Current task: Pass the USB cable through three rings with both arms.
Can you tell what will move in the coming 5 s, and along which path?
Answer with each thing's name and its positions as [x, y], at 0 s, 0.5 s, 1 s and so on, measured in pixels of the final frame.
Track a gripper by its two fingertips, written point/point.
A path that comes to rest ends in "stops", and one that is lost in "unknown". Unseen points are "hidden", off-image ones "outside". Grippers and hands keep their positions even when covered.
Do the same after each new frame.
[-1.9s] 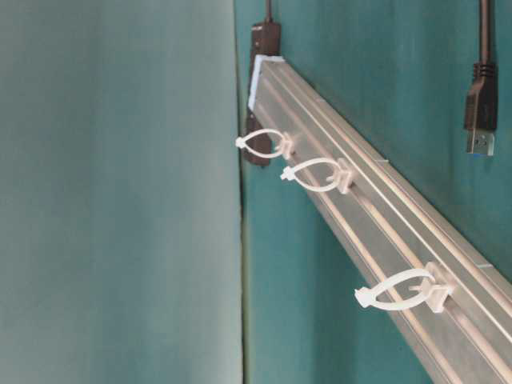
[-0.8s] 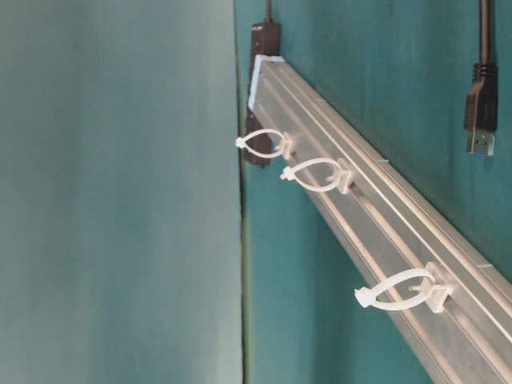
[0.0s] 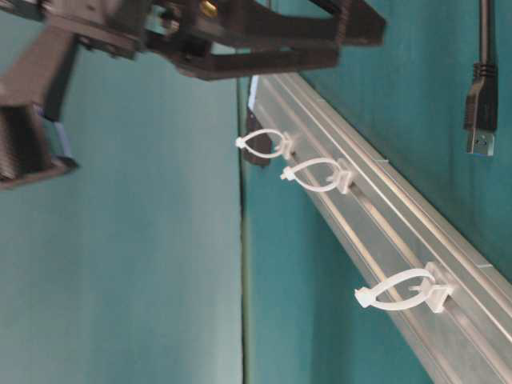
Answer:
black USB cable: [482, 88] [482, 88] [482, 88] [484, 87] [492, 84] [496, 82] [378, 81] [190, 73] [130, 61] [171, 61] [202, 70]
right gripper: [385, 30]/[338, 56] [510, 27]/[457, 53] [510, 32]/[468, 51] [506, 36]/[486, 44] [510, 26]/[496, 33] [510, 21]/[502, 28] [397, 27]/[388, 35] [210, 31]/[203, 40] [141, 29]/[137, 38] [177, 44]/[173, 53] [208, 61]/[204, 69]

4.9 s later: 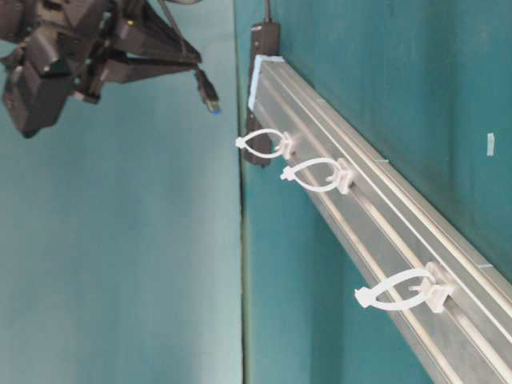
black USB cable: [195, 67] [223, 78] [234, 95] [245, 112] [254, 126] [261, 132] [264, 134] [263, 136] stops
right gripper: [201, 57]/[197, 66] [229, 73]/[225, 80] [241, 91]/[237, 98] [251, 109]/[247, 117] [258, 123]/[252, 131] [266, 128]/[261, 137] [271, 130]/[264, 140] [271, 132]/[264, 142] [269, 133]/[263, 143] stops
left gripper: outside outside outside outside outside [77, 360]/[85, 366] [115, 298]/[123, 303] [169, 239]/[177, 244] [219, 207]/[225, 213] [268, 174]/[273, 181] [283, 165]/[288, 171]

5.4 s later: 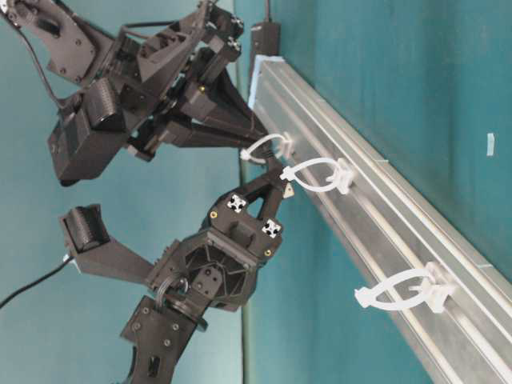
black USB cable: [262, 138] [262, 138] [245, 139] [242, 133] [244, 133] [244, 133] [244, 133] [245, 130] [255, 119] [270, 114] [285, 118]
right gripper: [269, 134]/[262, 145] [270, 134]/[262, 144] [280, 115]/[243, 147] [253, 121]/[210, 146] [269, 143]/[225, 170] [277, 150]/[247, 170] [263, 159]/[256, 166] [268, 153]/[260, 160] [280, 135]/[272, 143] [295, 126]/[288, 134] [309, 127]/[302, 136]
left gripper: [278, 167]/[285, 173] [278, 167]/[284, 173] [269, 176]/[276, 181] [254, 185]/[262, 191] [255, 183]/[263, 191] [255, 183]/[263, 191] [254, 183]/[263, 191] [243, 196]/[258, 208] [214, 245]/[241, 273] [183, 292]/[214, 318] [155, 332]/[184, 343]

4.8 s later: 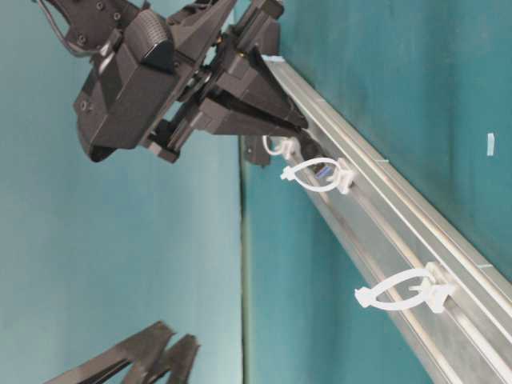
black USB cable: [283, 115] [288, 122] [293, 140] [293, 150] [293, 150] [293, 150] [293, 150] [294, 150] [294, 149] [297, 150] [300, 155]
right gripper: [307, 125]/[301, 134] [312, 130]/[305, 140] [317, 152]/[309, 161] [314, 160]/[303, 170] [315, 162]/[303, 172] [315, 162]/[303, 172] [315, 162]/[303, 172] [315, 162]/[303, 172] [315, 162]/[303, 172] [318, 156]/[301, 169] [320, 147]/[290, 170]
left gripper: [166, 326]/[194, 338] [139, 342]/[171, 350] [133, 354]/[168, 361] [144, 341]/[177, 350] [185, 264]/[212, 280] [276, 212]/[291, 224] [320, 186]/[327, 201] [323, 180]/[329, 199] [320, 180]/[328, 193] [323, 184]/[331, 196] [329, 200]/[338, 211]

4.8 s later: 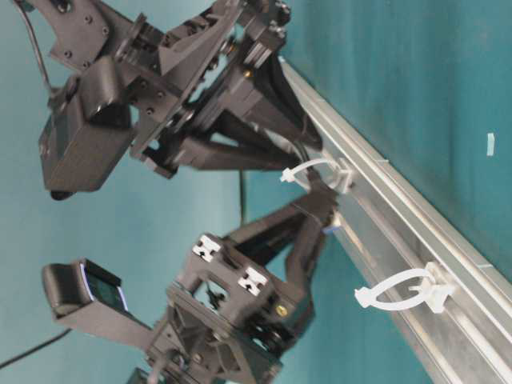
black USB cable: [300, 151] [300, 160] [299, 167] [296, 169] [299, 173] [302, 177] [306, 180] [313, 185] [322, 192] [331, 198] [350, 232]
right gripper: [322, 147]/[298, 165] [317, 147]/[279, 178] [311, 157]/[260, 196] [330, 185]/[283, 217] [322, 202]/[306, 215] [325, 207]/[316, 217] [332, 209]/[323, 220] [344, 214]/[335, 225] [358, 220]/[348, 232] [373, 227]/[362, 239] [390, 274]/[376, 290]
left gripper: [326, 189]/[335, 200] [332, 215]/[341, 226] [332, 236]/[342, 248] [324, 237]/[334, 249] [328, 243]/[338, 255] [315, 285]/[331, 300] [298, 335]/[321, 352] outside outside outside outside

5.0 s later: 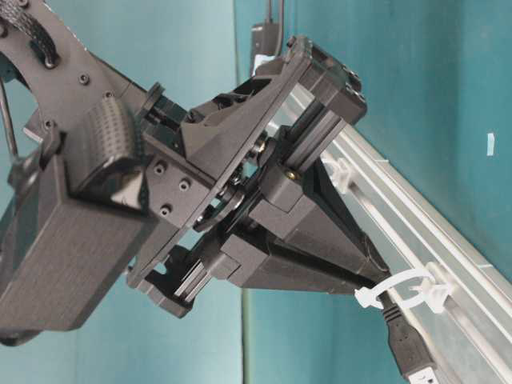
black USB cable: [350, 232] [350, 232] [351, 232] [352, 231] [352, 230] [352, 230] [350, 226] [347, 219] [344, 212] [343, 210] [342, 208]
right gripper: [390, 274]/[376, 290] [392, 272]/[377, 289] [394, 271]/[379, 287] [396, 269]/[382, 285] [397, 268]/[384, 283] [398, 267]/[386, 282] [397, 256]/[370, 277] [393, 240]/[342, 269] [372, 227]/[308, 260] [285, 228]/[246, 249] [199, 229]/[184, 239]
left gripper: outside outside [334, 344]/[373, 359] [399, 325]/[419, 345] [406, 308]/[422, 328] [408, 306]/[423, 322] [411, 312]/[426, 327] [415, 322]/[430, 337] [418, 330]/[433, 344] outside outside

